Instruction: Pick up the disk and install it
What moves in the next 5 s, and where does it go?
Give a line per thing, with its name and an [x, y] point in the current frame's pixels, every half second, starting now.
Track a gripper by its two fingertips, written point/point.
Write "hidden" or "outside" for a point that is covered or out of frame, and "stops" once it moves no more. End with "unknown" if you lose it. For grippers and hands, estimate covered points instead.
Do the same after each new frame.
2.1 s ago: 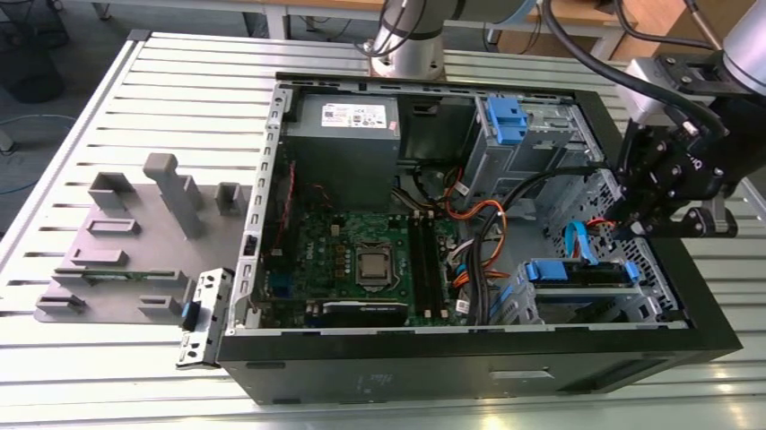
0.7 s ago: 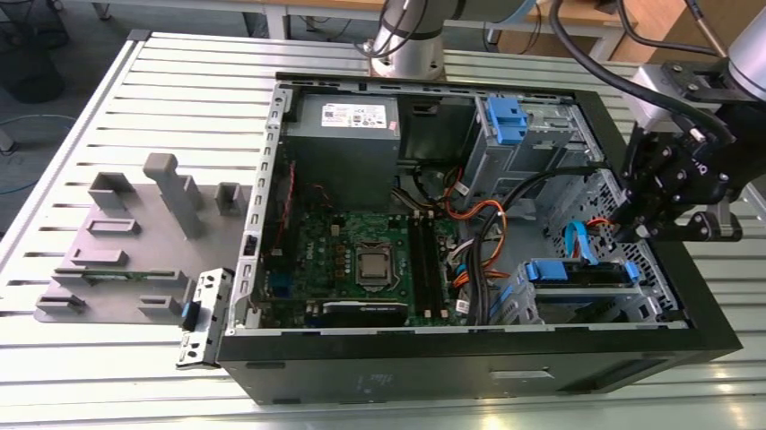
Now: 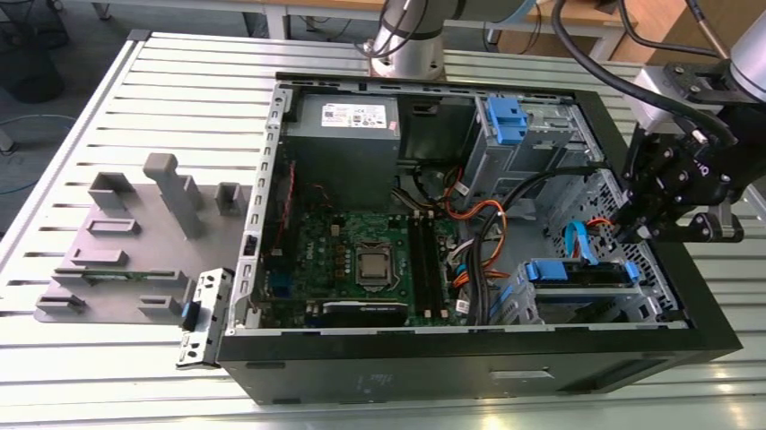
black drive connector with orange wires: [620, 231] [620, 231] [619, 231] [616, 231] [613, 230] [611, 229] [608, 228] [607, 232] [608, 238] [609, 244] [610, 248]
black robot gripper: [612, 222]/[620, 240] [612, 223]/[620, 241] [611, 223]/[619, 241] [608, 224]/[616, 241] [606, 224]/[613, 240] [603, 224]/[610, 239] [601, 225]/[607, 239] [600, 228]/[606, 242] [600, 234]/[606, 248] [602, 240]/[608, 254] [603, 245]/[610, 258]

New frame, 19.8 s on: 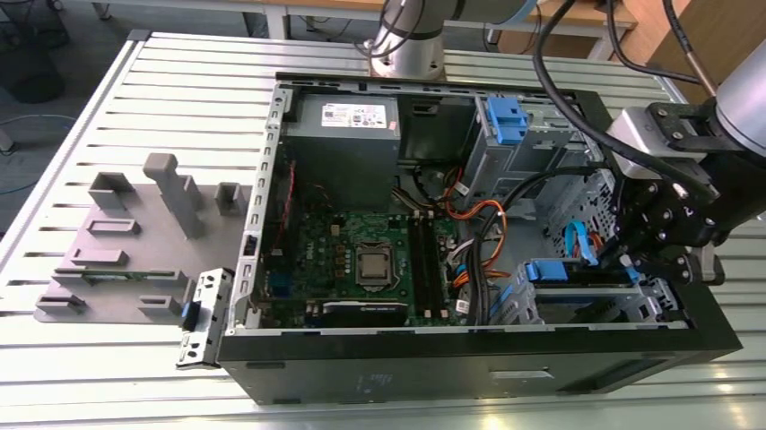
black robot gripper: [595, 253]/[602, 266] [594, 254]/[601, 267] [594, 254]/[600, 267] [593, 255]/[599, 268] [593, 255]/[599, 269] [595, 253]/[602, 267] [598, 249]/[607, 265] [601, 246]/[612, 263] [601, 242]/[612, 261] [599, 239]/[612, 259] [597, 236]/[611, 256]

